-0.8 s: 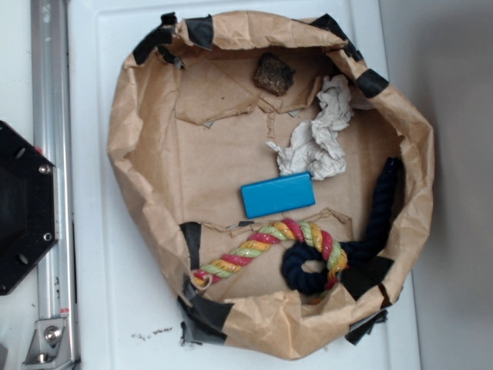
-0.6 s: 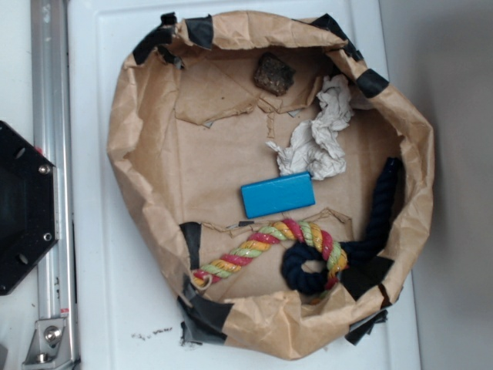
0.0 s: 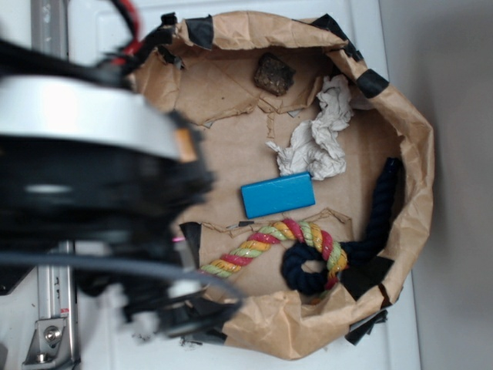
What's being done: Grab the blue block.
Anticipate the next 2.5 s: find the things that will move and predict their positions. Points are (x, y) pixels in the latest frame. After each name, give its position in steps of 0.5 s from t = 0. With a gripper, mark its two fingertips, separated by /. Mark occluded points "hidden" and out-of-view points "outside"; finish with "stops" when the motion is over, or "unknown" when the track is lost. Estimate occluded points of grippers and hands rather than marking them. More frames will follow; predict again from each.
blue block: (278, 195) (278, 195) (279, 198) (277, 195) (237, 177) (199, 160)
robot's right gripper: (141, 154)/(165, 264) (258, 138)/(308, 204) (262, 157)/(307, 213) (278, 172)/(311, 212) (249, 179)/(267, 210) (253, 118)/(251, 168)

